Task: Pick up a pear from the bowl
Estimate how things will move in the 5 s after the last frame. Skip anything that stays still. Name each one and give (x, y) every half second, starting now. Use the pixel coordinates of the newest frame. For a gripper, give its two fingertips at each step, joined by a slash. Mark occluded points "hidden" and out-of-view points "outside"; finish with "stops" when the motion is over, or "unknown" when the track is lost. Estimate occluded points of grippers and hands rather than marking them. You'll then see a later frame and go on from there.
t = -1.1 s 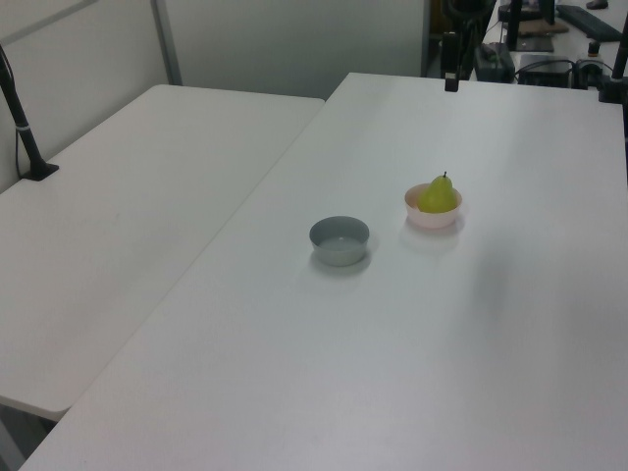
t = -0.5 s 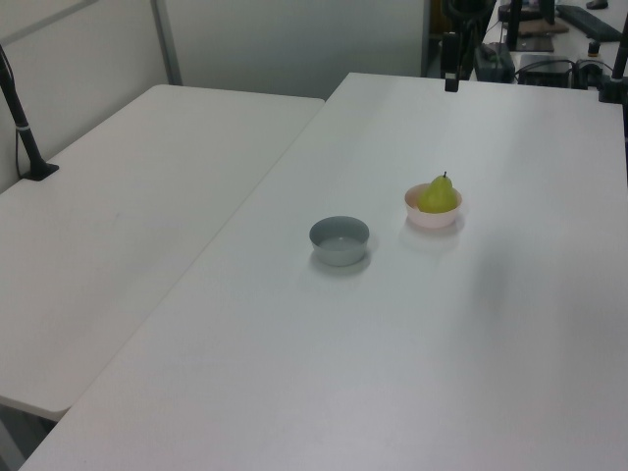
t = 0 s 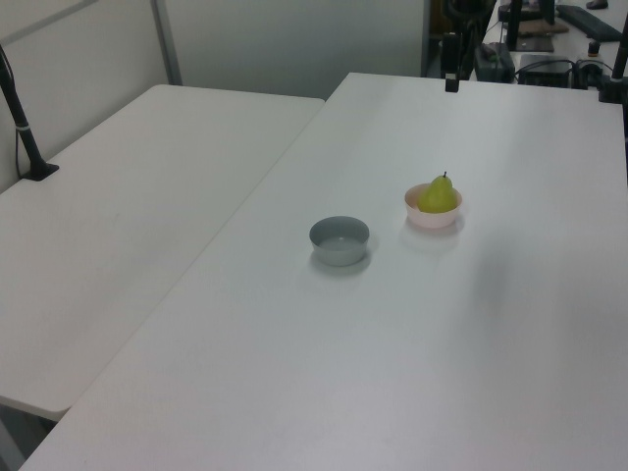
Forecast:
green pear: (438, 197) (438, 197) (438, 197) (438, 197) (438, 197) (438, 197) (438, 197) (438, 197) (437, 198) (438, 185) (439, 161)
gripper: (467, 71)/(452, 91) (468, 68)/(460, 87) (465, 89)/(461, 109) (457, 127)/(454, 148) (450, 160)/(448, 182) (443, 175)/(442, 198) (439, 184)/(438, 206) (436, 188)/(434, 209) (435, 193)/(434, 211) (433, 191)/(433, 209) (436, 159)/(434, 176)

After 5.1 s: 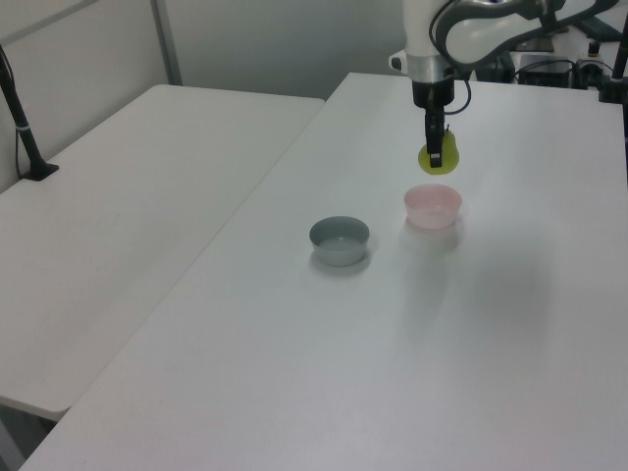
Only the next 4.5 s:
green pear: (440, 154) (446, 139) (456, 122) (446, 144) (443, 156) stops
gripper: (438, 149)/(436, 167) (446, 131)/(443, 148) (455, 117)/(453, 133) (446, 138)/(444, 154) (443, 151)/(441, 167) (443, 146)/(441, 167) (438, 130)/(433, 151) (433, 117)/(426, 139) (456, 91)/(447, 115) (466, 83)/(455, 106)

